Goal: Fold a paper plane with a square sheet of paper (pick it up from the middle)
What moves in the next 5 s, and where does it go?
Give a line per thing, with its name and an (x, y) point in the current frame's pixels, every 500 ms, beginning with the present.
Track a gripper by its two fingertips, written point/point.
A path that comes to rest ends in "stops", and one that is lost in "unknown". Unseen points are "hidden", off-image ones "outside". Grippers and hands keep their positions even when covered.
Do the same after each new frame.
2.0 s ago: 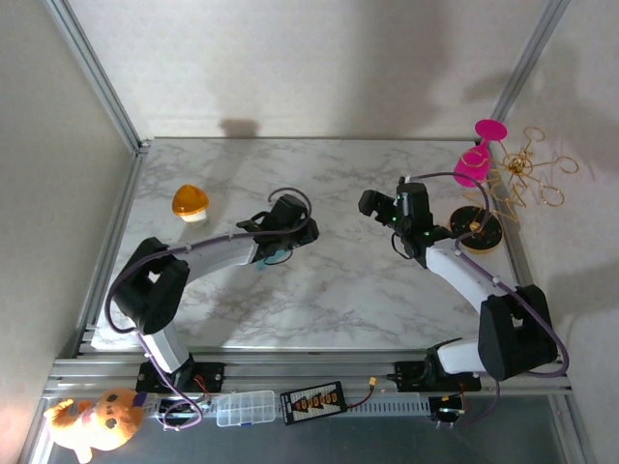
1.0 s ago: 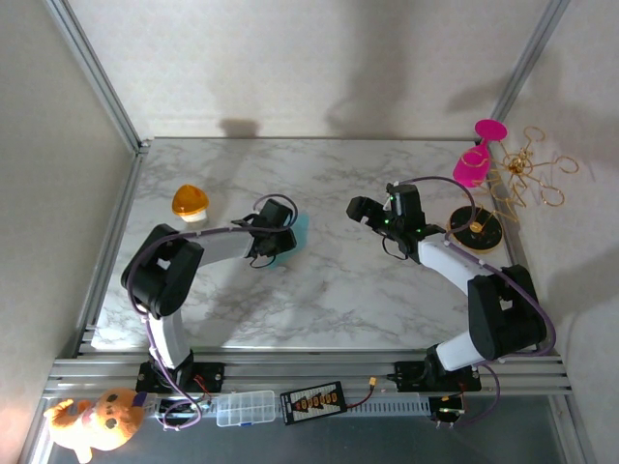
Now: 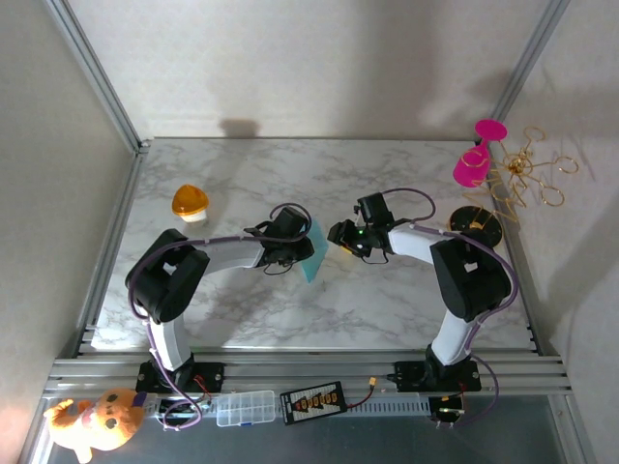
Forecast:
light blue paper sheet: (303, 247) (302, 247) (302, 247) (302, 247) (319, 238) (336, 228) (345, 240) (345, 245) stops
robot's left gripper: (305, 251)/(309, 250) (301, 255)/(301, 255) (301, 255)/(302, 254) (300, 255)/(301, 254) (293, 243)/(301, 240) (302, 233)/(325, 234) (324, 249)/(342, 263) (327, 256)/(339, 270) (330, 262)/(335, 269) stops
robot's right gripper: (330, 240)/(341, 246) (322, 244)/(332, 250) (315, 246)/(323, 251) (313, 248)/(318, 251) (318, 243)/(318, 244) (344, 231)/(345, 232) (350, 247)/(350, 247) (349, 256)/(349, 256) (349, 255)/(349, 256) (347, 248)/(353, 256) (352, 248)/(353, 249)

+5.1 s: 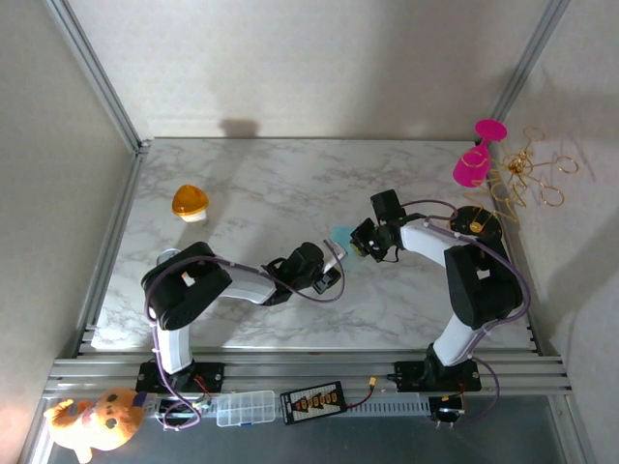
light blue paper sheet: (344, 246) (345, 245) (343, 246) (341, 246) (339, 246) (338, 243) (337, 242) (338, 246) (338, 250) (335, 252) (333, 252)
robot's left gripper: (330, 260)/(339, 269) (337, 252)/(346, 260) (332, 258)/(339, 265) (332, 256)/(341, 264) (331, 260)/(336, 264) (324, 263)/(326, 265) (327, 262)/(327, 262) (330, 258)/(330, 258) (332, 262)/(332, 262) stops
robot's right gripper: (353, 247)/(354, 247) (355, 247)/(355, 248) (354, 247)/(355, 247) (350, 249)/(351, 249) (349, 249)/(351, 251) (345, 240)/(359, 255) (350, 228)/(366, 244) (348, 222)/(364, 235) (344, 227)/(359, 238) (341, 234)/(354, 244) (338, 244)/(350, 252)

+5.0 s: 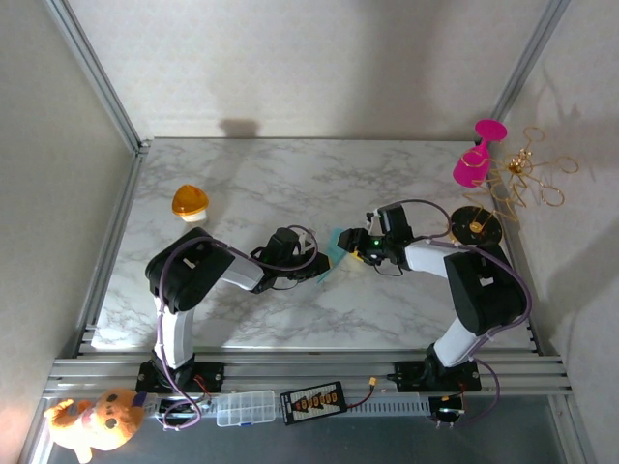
robot's left gripper: (331, 265)/(331, 265) (331, 265)/(331, 265) (331, 265)/(331, 265) (329, 265)/(332, 264) (325, 267)/(329, 264) (319, 262)/(325, 257) (318, 262)/(324, 259) (322, 268)/(328, 266) stops

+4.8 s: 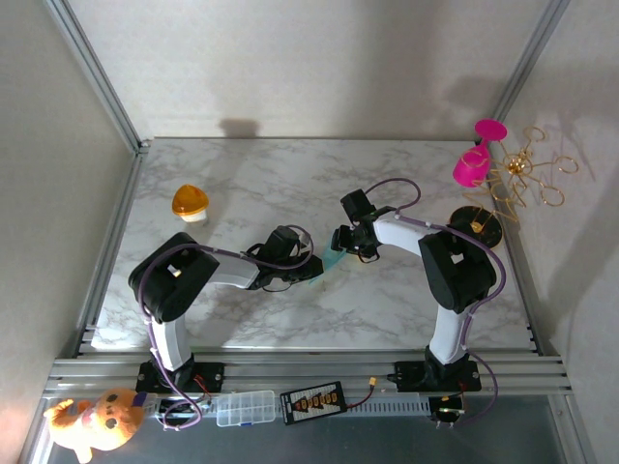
robot's right gripper: (339, 249)/(356, 253) (333, 248)/(355, 252) (331, 251)/(354, 252) (333, 253)/(354, 253) (336, 253)/(356, 253) (338, 255)/(357, 255) (336, 251)/(355, 252) (330, 239)/(343, 240) (323, 255)/(327, 256) (324, 260)/(328, 261) (324, 260)/(329, 261)

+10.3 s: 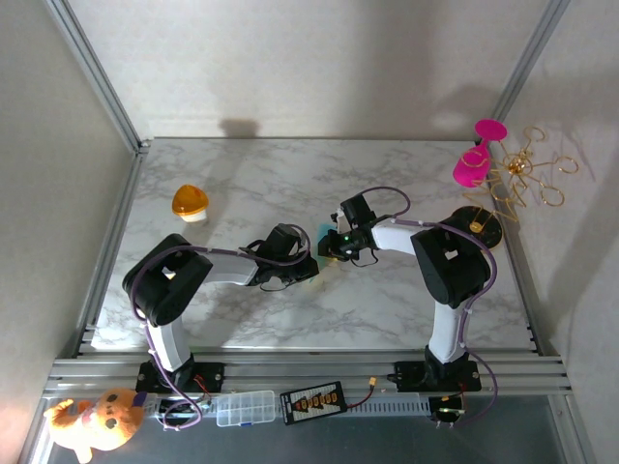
robot's left gripper: (317, 272)/(317, 271) (315, 271)/(315, 271) (315, 271)/(315, 271) (315, 273)/(315, 272) (320, 270)/(322, 269) (317, 273)/(318, 273) (314, 276)/(315, 276) (314, 277)/(314, 277) (308, 283)/(308, 283) (312, 269)/(312, 269) (315, 269)/(315, 269)

